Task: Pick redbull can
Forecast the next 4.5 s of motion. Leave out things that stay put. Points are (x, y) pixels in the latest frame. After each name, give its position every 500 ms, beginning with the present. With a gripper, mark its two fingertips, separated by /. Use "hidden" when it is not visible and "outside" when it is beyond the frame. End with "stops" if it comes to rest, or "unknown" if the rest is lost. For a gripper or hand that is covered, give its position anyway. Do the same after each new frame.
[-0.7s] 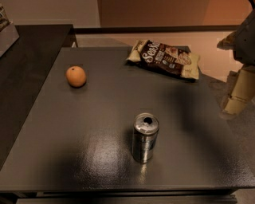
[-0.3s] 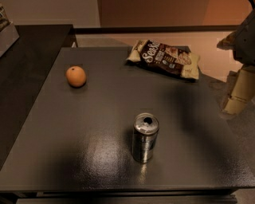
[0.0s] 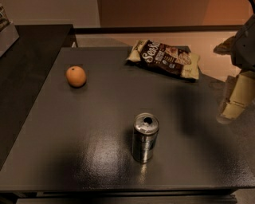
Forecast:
silver Red Bull can: (145, 138) (145, 138) (145, 138) (145, 138) (145, 138) (145, 138) (144, 136) (143, 134) (145, 127) (149, 114)
robot gripper: (214, 51)/(220, 121) (198, 65)/(206, 138) (181, 78)/(191, 153) (165, 89)/(178, 166) (155, 94)/(170, 172) (146, 99)/(160, 171) (142, 110)/(148, 156) (140, 117)/(140, 145) (143, 109)/(141, 137) (147, 95)/(144, 123)

